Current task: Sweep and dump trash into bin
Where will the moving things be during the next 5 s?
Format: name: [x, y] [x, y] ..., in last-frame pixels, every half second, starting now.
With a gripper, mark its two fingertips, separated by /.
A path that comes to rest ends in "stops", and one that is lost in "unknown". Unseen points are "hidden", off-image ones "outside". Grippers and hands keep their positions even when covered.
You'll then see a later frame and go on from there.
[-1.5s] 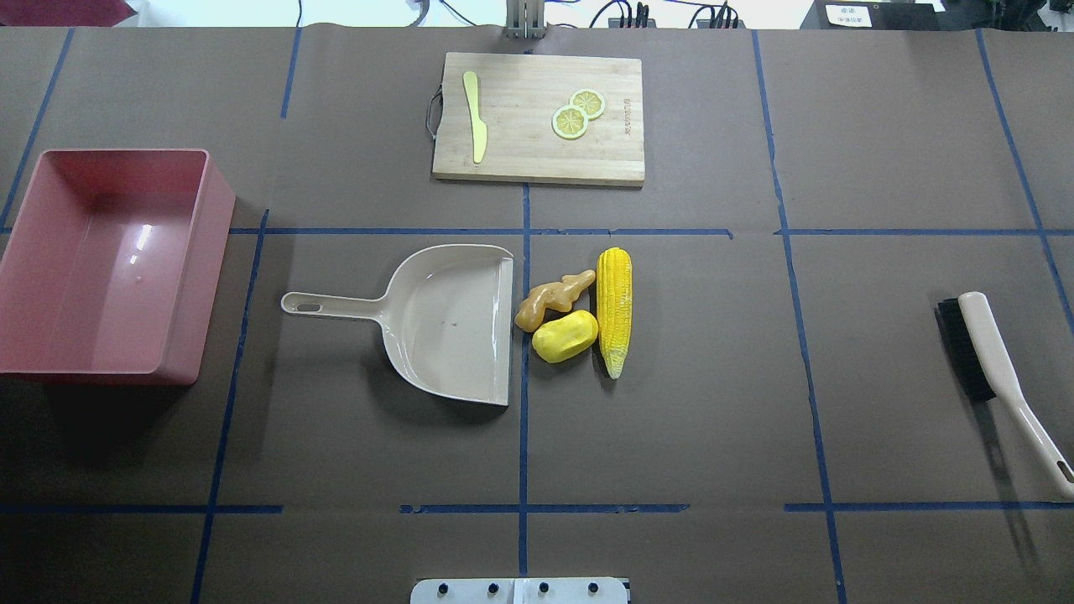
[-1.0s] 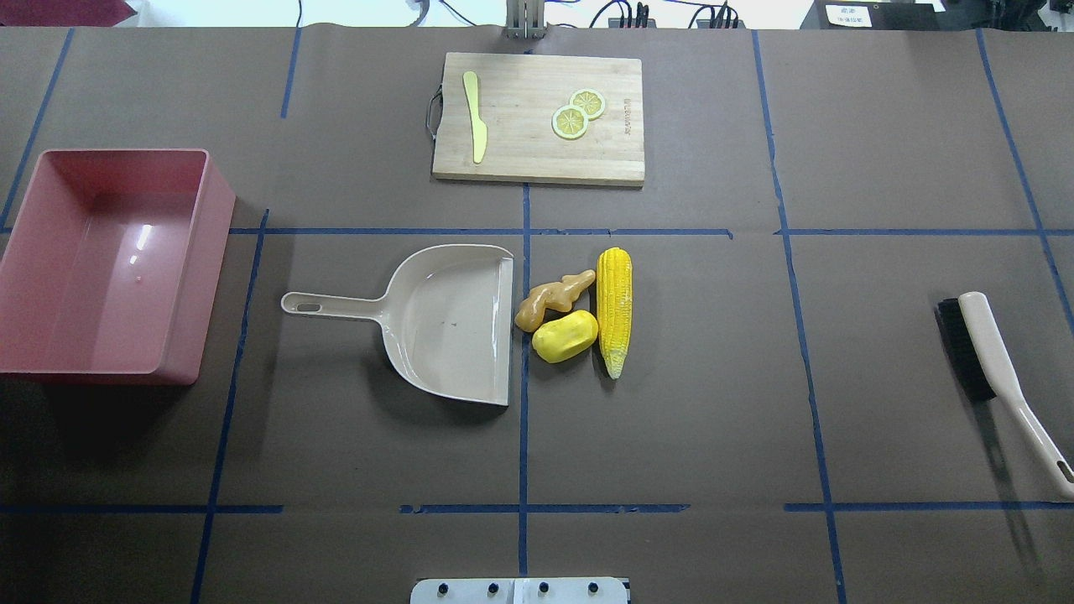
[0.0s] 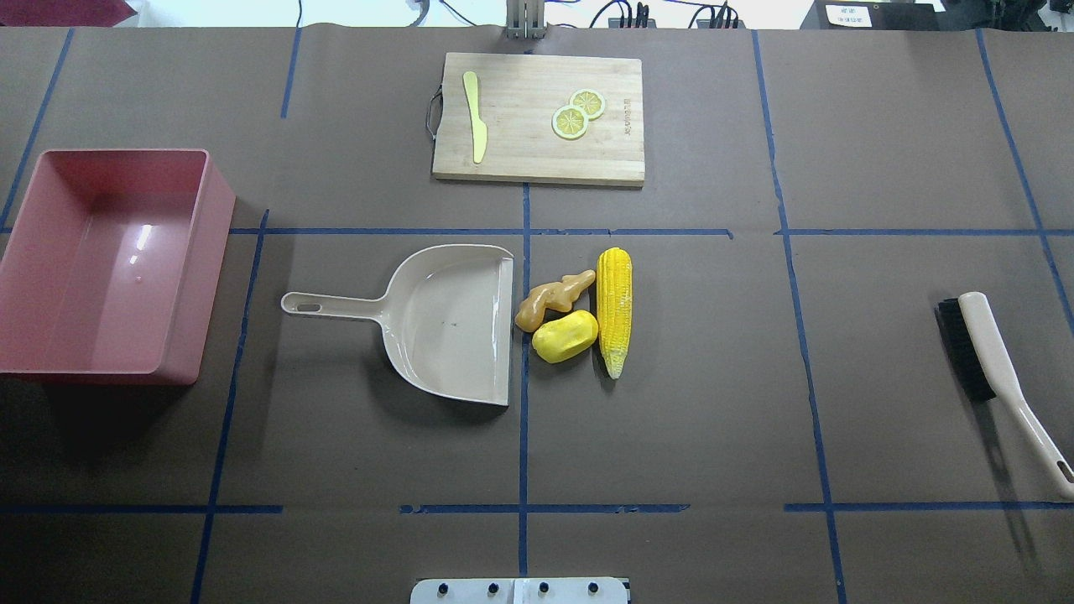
hand brush with black bristles: [997, 379] [997, 379] [997, 379] [997, 379] [997, 379] [997, 379] [996, 378] [973, 365] [903, 351] [827, 355] [774, 349]
robot's left gripper: outside outside outside/[25, 275] [126, 242]/[151, 279] [169, 253]/[192, 293] [188, 253]/[211, 295] [205, 237]/[230, 284] [248, 245]/[265, 300] [301, 260]/[298, 323] [328, 276]/[325, 338] [346, 285]/[343, 343]
robot's right gripper: outside outside [1057, 364]/outside [1030, 407]/outside [996, 424]/[1057, 424] [993, 435]/[1051, 435] [998, 437]/[1027, 437] [980, 422]/[997, 422] [907, 414]/[923, 413] [826, 417]/[842, 416] [769, 413]/[786, 412]

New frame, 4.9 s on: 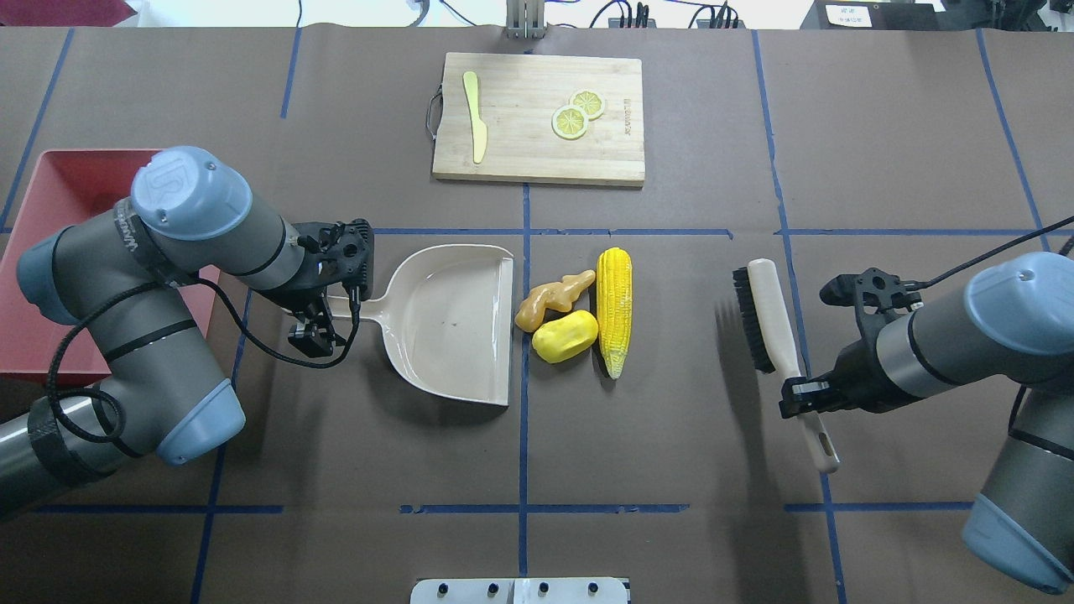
beige dustpan: [426, 320] [427, 317] [428, 313] [430, 309] [451, 310] [475, 311] [502, 312] [527, 312] [542, 311] [546, 309] [552, 303]
hand brush with black bristles: [779, 347] [756, 354] [733, 360] [710, 367] [690, 359] [671, 351] [651, 342] [636, 339] [622, 334] [624, 328] [644, 324]
yellow corn cob: [614, 310] [614, 310] [614, 310] [614, 310] [615, 310] [615, 310] [609, 306] [595, 302] [584, 299] stops
tan ginger root: [554, 299] [554, 299] [554, 299] [554, 299] [564, 288] [576, 277] [573, 272] [553, 284] stops
robot's left gripper: [344, 283]/[340, 342] [348, 292]/[346, 344] [350, 296]/[348, 326] [352, 281]/[348, 302] [365, 278]/[360, 300] [389, 284]/[385, 305] [420, 295]/[418, 316] [445, 302]/[444, 324] [462, 300]/[462, 322] [466, 303]/[467, 325] [471, 302]/[473, 324]
robot's right gripper: [779, 411]/[796, 410] [745, 427]/[762, 425] [727, 431]/[745, 430] [711, 427]/[728, 426] [693, 417]/[710, 415] [679, 410]/[696, 409] [646, 398]/[664, 397] [631, 395]/[648, 394] [617, 395]/[634, 395] [609, 391]/[627, 391] [635, 381]/[653, 382]

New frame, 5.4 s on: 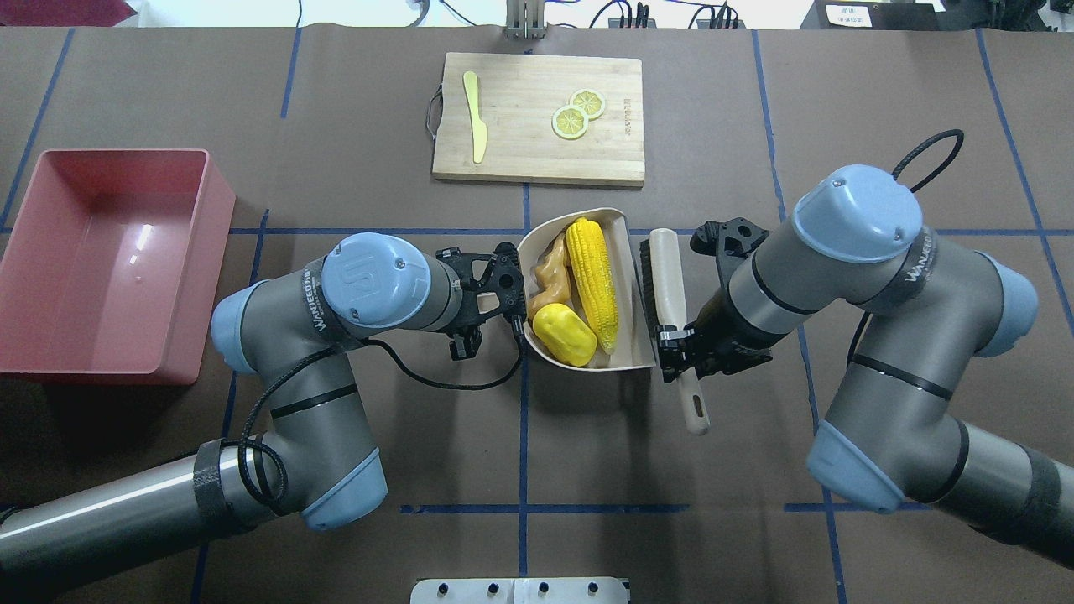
beige dustpan: [559, 295] [485, 246] [334, 200] [173, 156] [48, 168] [22, 170] [5, 171] [3, 169] [6, 166] [47, 158] [185, 183]
hand brush with black bristles: [671, 317] [795, 278] [863, 275] [925, 277] [964, 284] stops
yellow corn cob: [592, 284] [528, 234] [382, 189] [226, 144] [94, 159] [73, 173] [119, 218] [181, 253] stops
tan ginger root: [552, 277] [484, 230] [339, 187] [182, 144] [43, 150] [17, 125] [24, 158] [102, 238] [151, 268] stops
yellow potato: [564, 334] [499, 289] [345, 246] [180, 203] [39, 215] hidden hidden [49, 249] [88, 286] [84, 285] [80, 291]
robot's left gripper: [475, 294]/[479, 316] [407, 262]/[412, 285] [249, 201]/[253, 224] [49, 164]/[50, 190] outside outside outside outside outside outside [105, 152]/[101, 177]
robot's right gripper: [688, 367]/[706, 369] [786, 337]/[805, 341] [855, 337]/[874, 340] [926, 340]/[945, 342] [962, 351]/[981, 351] stops

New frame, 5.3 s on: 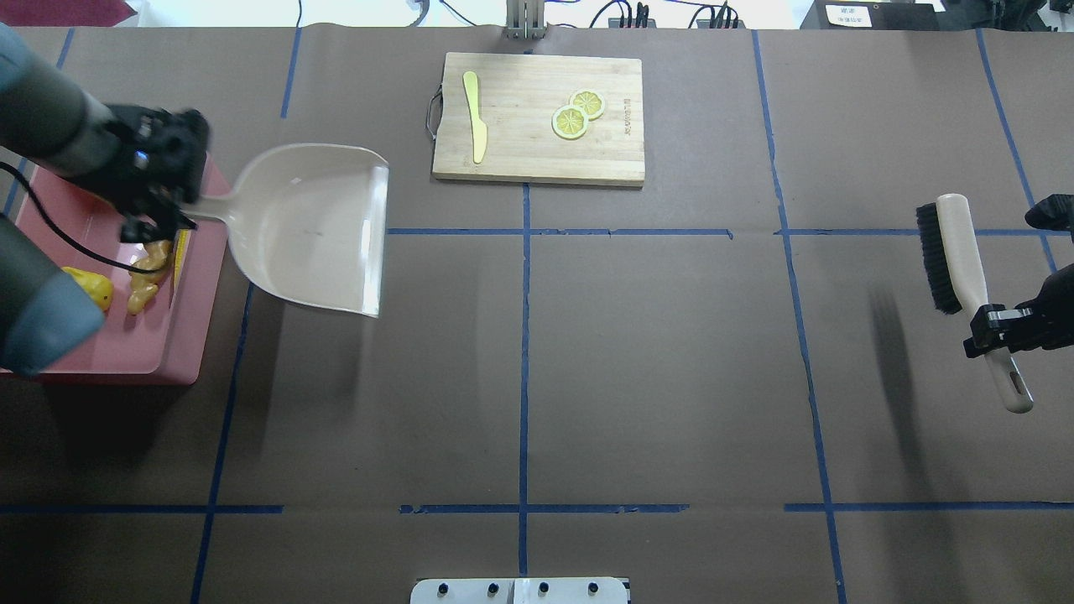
beige dustpan: [287, 225] [337, 266] [388, 308] [428, 339] stops
hand brush with black bristles: [967, 289] [967, 289] [968, 289] [968, 288] [967, 287] [967, 287] [969, 290] [969, 306] [967, 324] [956, 344] [952, 353]
robot's left gripper: [200, 207]/[196, 230] [318, 295]/[314, 318] [339, 315]/[335, 338] [346, 321]/[343, 344] [346, 314]/[344, 338] [344, 300]/[340, 346] [294, 269]/[291, 337] [126, 224]/[138, 297] [30, 219]/[52, 283] stops
robot's right gripper: [962, 352]/[981, 352] [963, 352]/[982, 353] [964, 353]/[983, 354] [962, 351]/[981, 352] [961, 350]/[980, 351] [961, 351]/[980, 352] [963, 353]/[982, 353] [980, 370]/[998, 371] [972, 379]/[989, 379] [958, 404]/[974, 404] [957, 412]/[973, 411]

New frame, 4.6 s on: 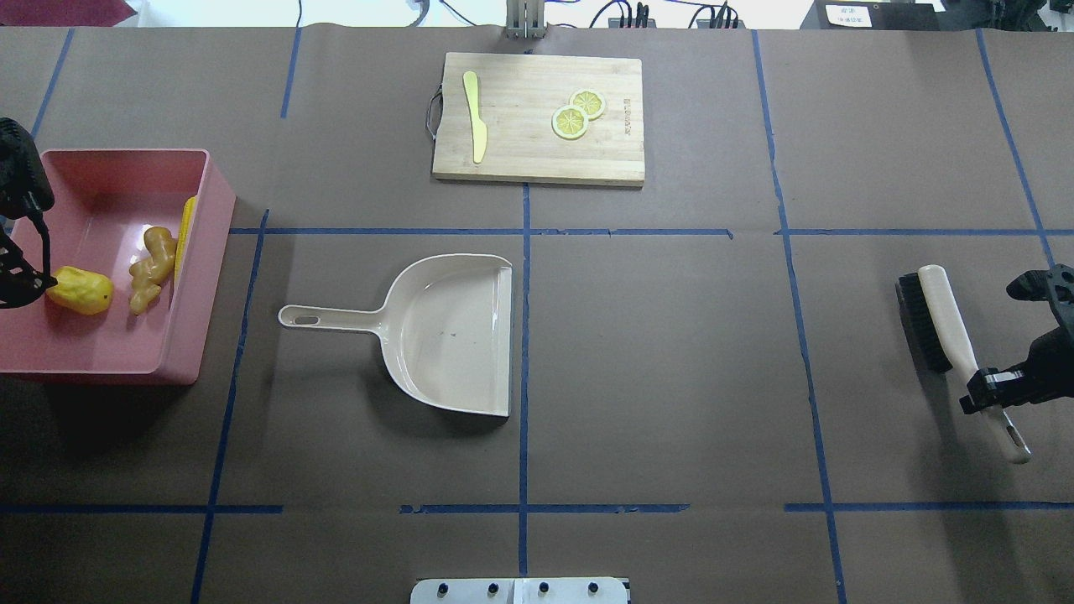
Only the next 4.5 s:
robot's left gripper: [26, 220]/[49, 285] [26, 219]/[49, 284] [20, 219]/[44, 285] outside outside outside outside outside stops
robot's right gripper: [957, 407]/[973, 407] [956, 412]/[974, 412] [943, 400]/[993, 398] [1005, 344]/[1063, 350] [1056, 337]/outside outside outside outside outside outside

